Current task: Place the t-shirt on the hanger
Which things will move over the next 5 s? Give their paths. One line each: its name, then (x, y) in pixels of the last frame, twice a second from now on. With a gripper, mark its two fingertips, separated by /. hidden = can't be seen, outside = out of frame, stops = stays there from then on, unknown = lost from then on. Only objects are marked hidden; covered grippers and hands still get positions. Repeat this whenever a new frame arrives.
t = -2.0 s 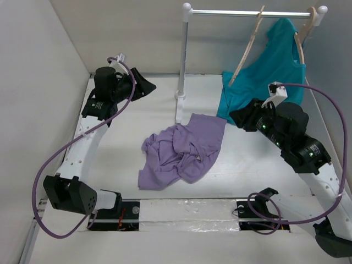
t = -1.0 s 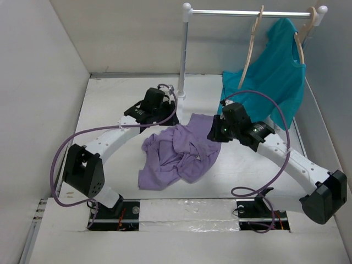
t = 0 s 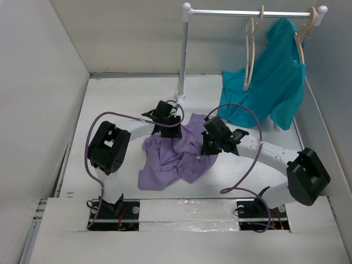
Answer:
purple t-shirt: (180, 151) (154, 143) (140, 139) (148, 141) (152, 143) stops
robot's left gripper: (175, 137)/(182, 137) (136, 116)/(138, 115) (141, 101)/(143, 100) (165, 107)/(167, 107) (188, 133)/(195, 136) (189, 131)/(194, 133) (190, 132)/(194, 134) (191, 133)/(193, 133) (191, 125)/(192, 126) (193, 124)/(194, 125) (195, 125)/(196, 126)
robot's right gripper: (202, 152)/(202, 152) (177, 149)/(177, 149) (194, 130)/(194, 130) (206, 134)/(206, 134) (209, 151)/(210, 151) (210, 148)/(211, 148) (211, 142)/(213, 143) (222, 112)/(222, 112) (255, 59)/(255, 59) (257, 48)/(268, 51) (253, 48)/(256, 49)

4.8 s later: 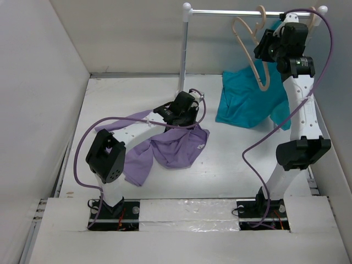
purple t-shirt: (153, 142) (153, 142) (153, 142) (152, 141) (153, 139) (154, 136) (153, 134) (150, 134) (148, 132) (154, 124) (163, 106)
beige wooden hanger: (254, 48) (247, 48) (246, 44) (250, 42) (251, 52) (233, 103) (221, 141) (215, 134) (205, 130) (189, 111) (186, 94)
robot's left gripper: (194, 125)/(196, 126) (195, 125)/(196, 126) (194, 124)/(196, 125) (193, 123)/(195, 124) (191, 108)/(192, 108) (187, 106)/(188, 106) (185, 99)/(187, 99) (177, 94)/(179, 94) (182, 94)/(184, 95) (186, 87)/(188, 87) (179, 80)/(188, 85)
robot's right gripper: (255, 50)/(261, 51) (250, 46)/(259, 47) (250, 49)/(253, 50) (254, 45)/(254, 45) (257, 59)/(257, 59) (236, 107)/(236, 107) (227, 142)/(227, 142) (225, 129)/(225, 129) (210, 133)/(210, 133) (193, 111)/(193, 111) (191, 97)/(191, 97)

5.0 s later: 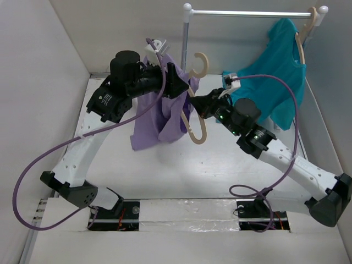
purple t-shirt: (164, 104) (179, 90) (187, 92) (190, 88) (190, 86) (178, 85) (192, 71) (203, 62) (203, 66) (197, 72) (192, 66)
beige wooden hanger: (186, 92) (200, 84) (210, 83) (216, 80) (213, 77) (195, 74) (209, 59) (221, 53) (222, 58) (218, 64) (207, 57)
robot's left gripper: (179, 80)/(188, 85) (148, 57)/(168, 59) (161, 60)/(177, 63) (172, 64)/(181, 68) (183, 71)/(185, 71) (184, 89)/(185, 90) (187, 110)/(188, 111) (178, 58)/(190, 67) (198, 50)/(218, 59) (211, 53)/(213, 54) (217, 68)/(219, 70)
robot's right gripper: (191, 97)/(191, 97) (210, 92)/(210, 92) (219, 89)/(219, 89) (229, 84)/(229, 84) (229, 78)/(229, 78) (203, 78)/(203, 78) (220, 67)/(220, 67) (227, 60)/(227, 60) (232, 68)/(232, 68) (223, 73)/(223, 73) (220, 67)/(220, 67)

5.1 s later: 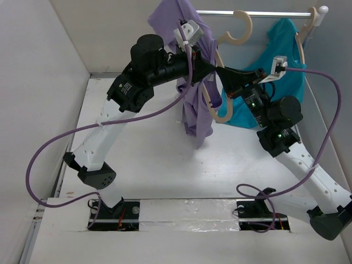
purple t-shirt: (191, 65) (184, 89) (192, 82) (195, 82) (193, 85) (188, 87) (180, 98) stops
beige wooden hanger: (205, 55) (188, 62) (199, 54) (201, 54) (196, 57) (186, 57) (173, 63) (175, 64) (174, 63) (174, 63) (174, 60)
robot's left gripper: (216, 68)/(218, 69) (221, 84)/(222, 86) (202, 62)/(216, 74) (193, 33)/(206, 32) (188, 37)/(204, 31) (195, 35)/(198, 33) (180, 49)/(183, 46) (183, 49)/(185, 47) (182, 48)/(184, 46) stops
robot's right gripper: (218, 64)/(218, 64) (199, 73)/(199, 73) (215, 64)/(215, 64) (215, 66)/(215, 66) (208, 68)/(208, 68) (191, 75)/(191, 75) (191, 90)/(199, 86) (190, 117)/(197, 113) (187, 120)/(192, 118) (191, 117)/(200, 113) (191, 115)/(191, 115)

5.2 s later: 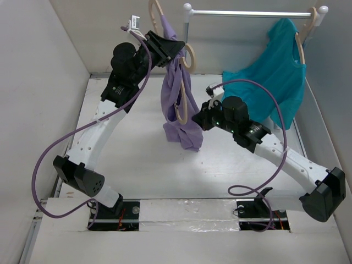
purple t-shirt: (179, 97) (181, 98) (185, 115) (184, 129) (185, 134) (185, 133) (185, 131) (186, 126) (187, 130) (186, 139) (185, 140)
beige wooden hanger: (174, 59) (172, 56) (180, 82) (183, 108) (184, 111) (183, 109) (183, 106) (182, 101) (188, 109) (185, 128) (186, 128)
robot's left gripper: (180, 44)/(183, 41) (176, 29)/(179, 28) (187, 67)/(189, 66) (191, 96)/(192, 94) (192, 95)/(193, 93) (192, 94)/(193, 92) (190, 88)/(192, 86) (187, 83)/(188, 81) (197, 93)/(198, 91) (194, 112)/(194, 109) (193, 117)/(193, 114)
robot's right gripper: (192, 118)/(192, 118) (200, 136)/(200, 136) (194, 124)/(194, 124) (196, 137)/(204, 134) (186, 132)/(193, 131) (186, 135)/(186, 135) (190, 133)/(190, 133) (193, 128)/(193, 128) (189, 120)/(189, 120) (192, 130)/(192, 130) (193, 134)/(203, 133)

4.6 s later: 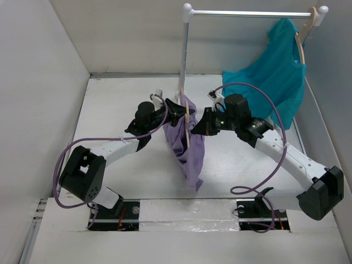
purple t-shirt: (186, 139) (185, 140) (184, 141) (185, 143) (189, 145) (193, 143) (193, 143) (194, 143) stops
beige wooden hanger: (186, 128) (186, 128) (185, 128) (186, 127) (190, 126) (194, 123) (192, 123) (195, 121) (198, 119) stops
robot's left gripper: (194, 113)/(194, 110) (193, 117)/(193, 113) (191, 111)/(191, 108) (189, 111)/(190, 108) (178, 99)/(183, 88) (174, 99)/(179, 94) (173, 97)/(180, 91) (174, 94)/(178, 91) (171, 95)/(177, 91) (175, 90)/(179, 88) (177, 88)/(178, 87)
robot's right gripper: (192, 131)/(192, 131) (194, 136)/(205, 134) (184, 156)/(192, 152) (192, 146)/(192, 146) (199, 141)/(199, 141) (202, 140)/(202, 140) (202, 141)/(203, 141) (205, 138)/(206, 137) stops

